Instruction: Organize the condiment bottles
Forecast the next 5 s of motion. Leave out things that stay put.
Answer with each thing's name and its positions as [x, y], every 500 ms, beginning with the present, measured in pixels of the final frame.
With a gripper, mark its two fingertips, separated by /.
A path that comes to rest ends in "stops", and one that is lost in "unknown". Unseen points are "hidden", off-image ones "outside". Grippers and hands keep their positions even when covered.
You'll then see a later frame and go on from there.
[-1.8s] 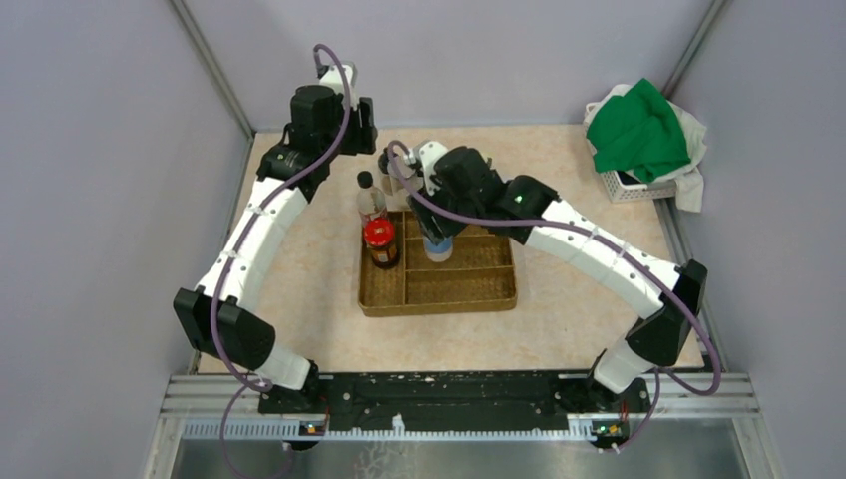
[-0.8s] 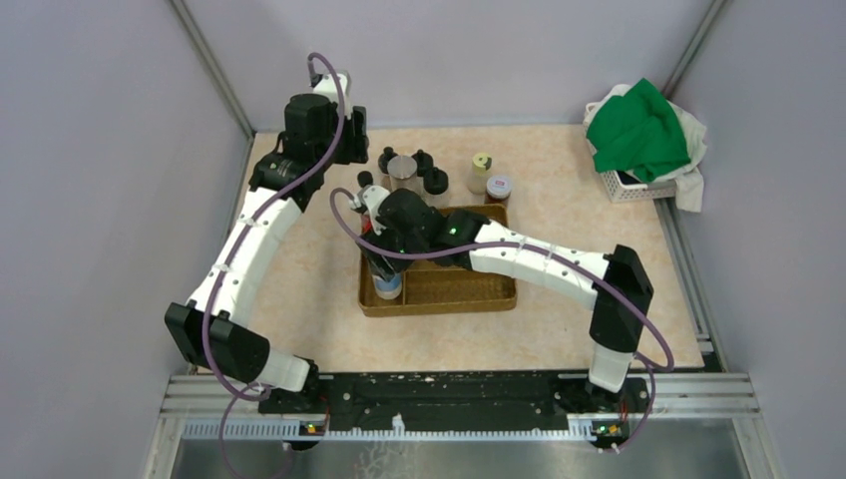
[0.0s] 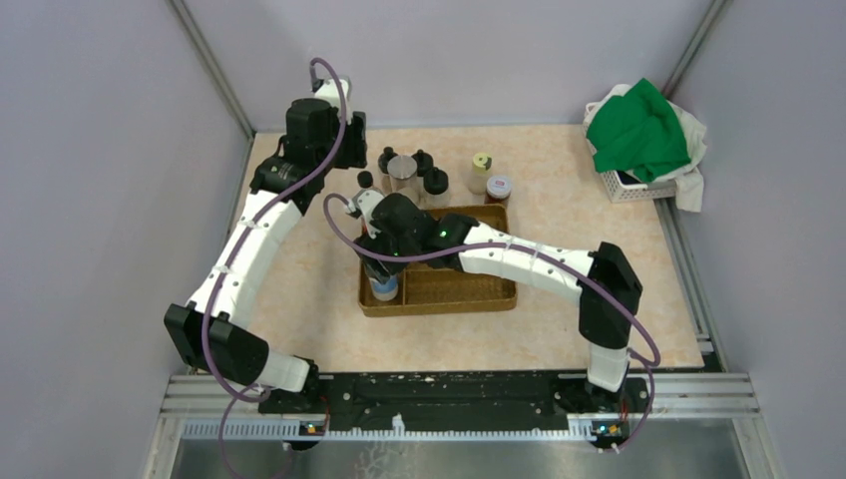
glass jar with silver lid: [403, 181] [403, 181] [403, 181] [403, 181] [403, 181] [403, 181] [403, 181] [403, 181] [403, 181] [407, 179] [425, 172]
robot's right gripper: [369, 271]/[385, 253] [361, 267]/[382, 244] [400, 191]/[425, 175] [406, 140]/[429, 129] [393, 163]/[415, 148] [389, 172]/[409, 157] [386, 174]/[405, 159] [389, 184]/[407, 169] [388, 182]/[406, 167] [391, 179]/[410, 165] [393, 156]/[413, 140]

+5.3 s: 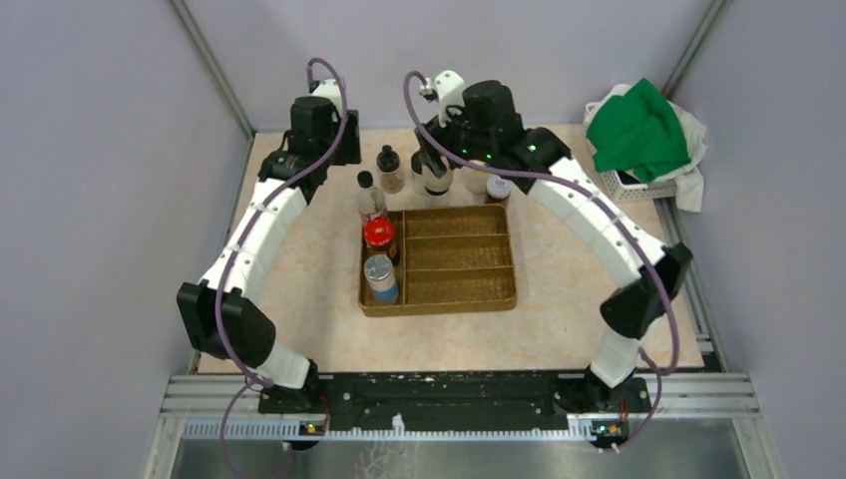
glass jar with silver lid: [438, 167] [468, 255] [449, 268] [433, 278] stops
robot's left gripper: [333, 145]/[357, 145] [332, 145]/[357, 146] [331, 146]/[356, 147] [331, 147]/[355, 148] [330, 146]/[354, 147] [330, 146]/[354, 147] [337, 127]/[362, 127] [353, 140]/[373, 141] [354, 140]/[380, 142] stops
robot's right gripper: [422, 158]/[446, 138] [453, 246]/[475, 227] [428, 269]/[448, 248] [417, 274]/[437, 254] [412, 277]/[431, 257] [409, 275]/[432, 251] [451, 166]/[483, 151] [446, 176]/[469, 166] [422, 180]/[443, 167] stops

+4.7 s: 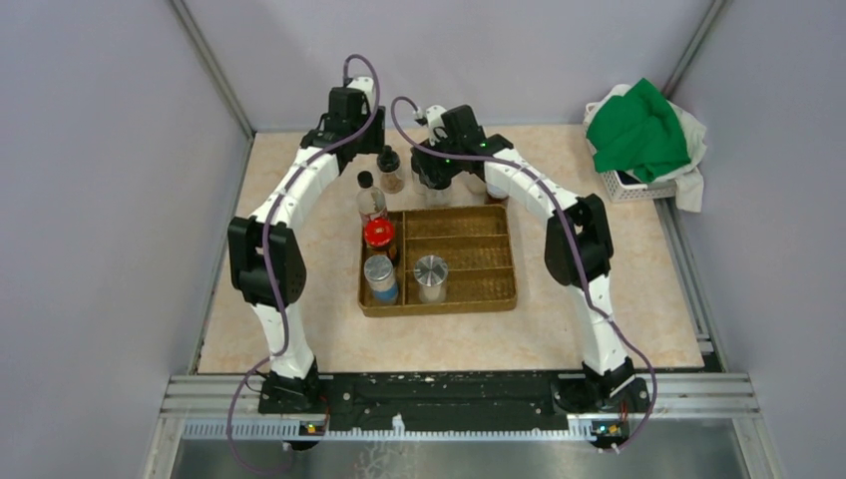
clear jar with flat black lid: [436, 188] [436, 188] [436, 188] [436, 188] [436, 188] [436, 188] [436, 188] [436, 188] [442, 187] [447, 201] [438, 235]
robot's left gripper: [357, 140]/[381, 142] [359, 144]/[382, 146] [359, 145]/[382, 147] [359, 145]/[382, 147] [359, 146]/[382, 147] [359, 146]/[382, 147] [359, 146]/[382, 148] [362, 147]/[377, 148] [356, 149]/[378, 151] [341, 147]/[378, 148] [339, 150]/[376, 151]
robot's right gripper: [421, 181]/[442, 167] [423, 182]/[444, 168] [420, 185]/[442, 169] [420, 188]/[445, 170] [421, 182]/[447, 163] [419, 181]/[444, 163] [424, 185]/[447, 170] [427, 185]/[445, 174] [432, 182]/[451, 171] [439, 174]/[460, 161] [423, 239]/[441, 223]

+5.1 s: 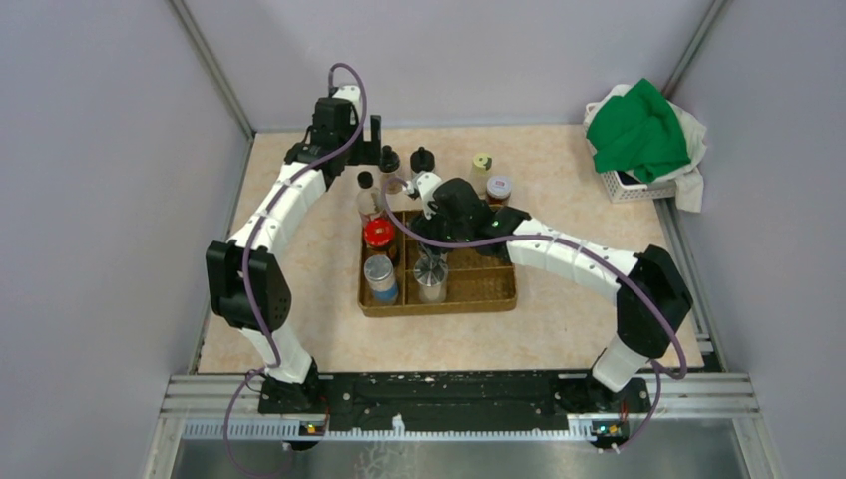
robot's left gripper: [338, 150]/[375, 151] [338, 151]/[375, 152] [338, 151]/[375, 152] [338, 151]/[375, 152] [338, 151]/[375, 153] [337, 151]/[374, 152] [337, 151]/[374, 152] [332, 118]/[372, 118] [345, 96]/[383, 98] [370, 101]/[405, 106] [383, 131]/[415, 138]
robot's right gripper: [422, 245]/[439, 229] [419, 244]/[437, 227] [416, 242]/[434, 226] [411, 241]/[430, 226] [416, 246]/[434, 231] [415, 247]/[437, 229] [409, 230]/[435, 209] [442, 147]/[476, 127] [486, 137]/[521, 124] [483, 159]/[514, 149] [483, 179]/[513, 171]

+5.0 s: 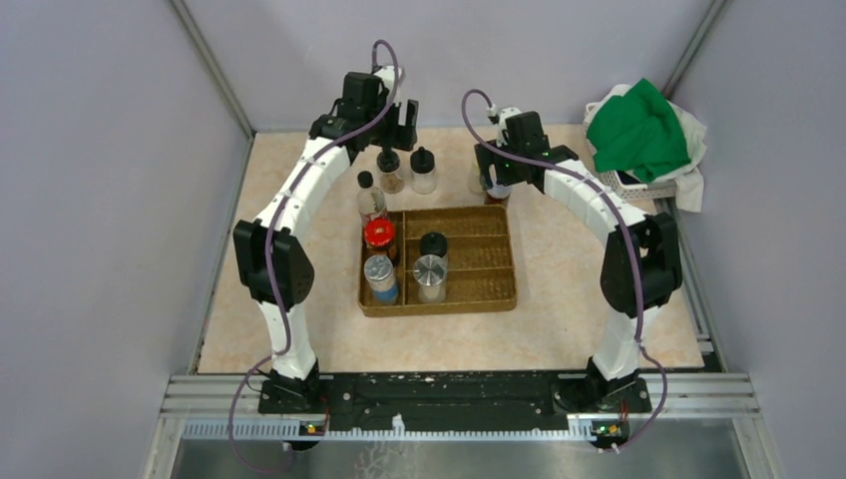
small dark sauce jar with white lid: [497, 192] [497, 192] [497, 192] [497, 192] [497, 192] [504, 186] [518, 189] [537, 203] [534, 224] [522, 245] [502, 258]
robot's left gripper: [383, 132]/[416, 139] [385, 148]/[417, 156] [385, 148]/[416, 156] [384, 148]/[416, 157] [384, 150]/[415, 158] stops
robot's right gripper: [483, 180]/[513, 172] [485, 192]/[514, 185] [484, 196]/[510, 190] [486, 197]/[507, 192] [487, 196]/[508, 192] [496, 185]/[518, 180] [512, 169]/[537, 163] [532, 194]/[558, 188] [536, 222]/[562, 217] [515, 240]/[540, 233] [490, 254]/[514, 244]

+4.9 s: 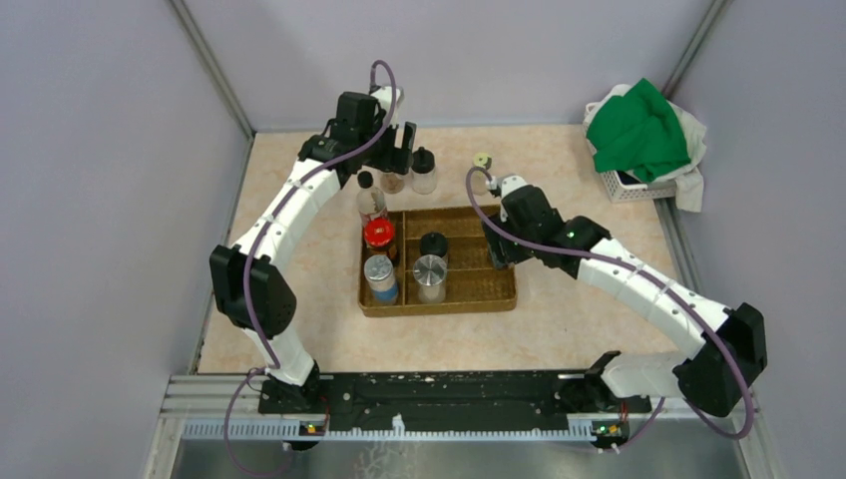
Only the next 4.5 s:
small dark sauce jar with white lid: [504, 257] [488, 269] [485, 282] stops
robot's right gripper: [493, 252]/[517, 242] [478, 265]/[501, 253] [475, 282]/[497, 270] [474, 286]/[496, 275] [472, 289]/[495, 277] [466, 287]/[496, 271] [466, 284]/[501, 267] [466, 260]/[504, 243] [476, 228]/[516, 214] [489, 213]/[530, 201]

